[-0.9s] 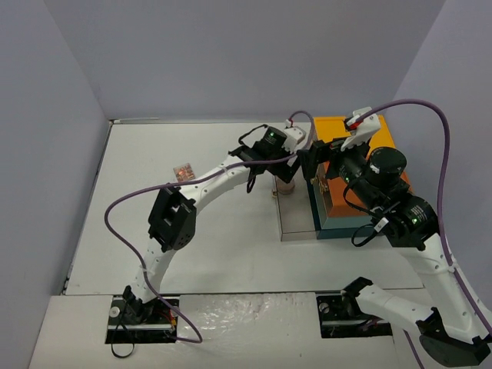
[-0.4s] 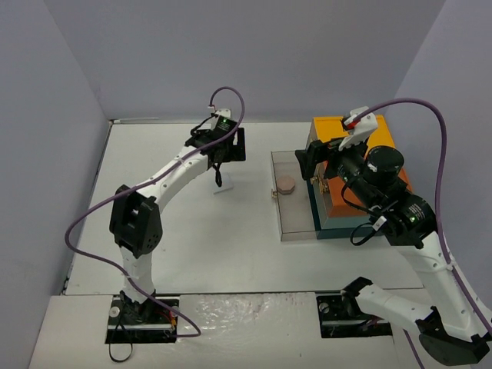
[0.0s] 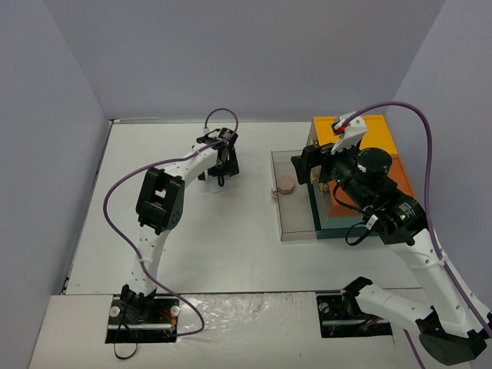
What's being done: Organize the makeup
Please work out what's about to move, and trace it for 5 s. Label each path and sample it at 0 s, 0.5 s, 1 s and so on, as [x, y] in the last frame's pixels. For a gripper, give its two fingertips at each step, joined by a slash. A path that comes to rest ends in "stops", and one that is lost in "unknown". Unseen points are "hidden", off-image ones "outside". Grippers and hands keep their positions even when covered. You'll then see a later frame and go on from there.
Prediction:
white square makeup compact: [223, 182] [221, 184] [219, 186] hidden hidden [291, 216] stops
robot's left gripper: [207, 180]/[230, 176] [208, 189]/[228, 184] [209, 191]/[227, 189] [268, 184]/[283, 196] [291, 197]/[300, 213] [292, 193]/[303, 214] [242, 172]/[264, 183] [181, 171]/[205, 166] [176, 176]/[197, 169] [179, 178]/[194, 172] [196, 183]/[210, 181]
robot's right gripper: [292, 158]/[322, 147] [292, 161]/[321, 150] [291, 162]/[321, 151] [289, 162]/[318, 150] [293, 158]/[323, 147] [293, 156]/[324, 146] [290, 156]/[319, 144] [286, 153]/[315, 141] [283, 161]/[311, 149] stops

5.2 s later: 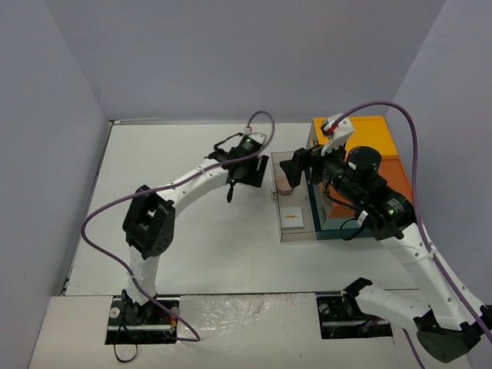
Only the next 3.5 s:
clear drawer with gold knob: [294, 196] [294, 196] [294, 196] [294, 196] [294, 196] [300, 196] [314, 195] [328, 195]
robot's left gripper: [244, 177]/[258, 181] [286, 187]/[297, 197] [289, 190]/[302, 210] [256, 175]/[278, 188] [154, 193]/[180, 188] [138, 197]/[165, 191] stops
robot's right gripper: [280, 162]/[308, 150] [280, 161]/[307, 148] [280, 162]/[307, 149] [271, 151]/[298, 139] [241, 164]/[266, 156] [246, 185]/[270, 181] [282, 178]/[306, 178] [273, 170]/[299, 168]

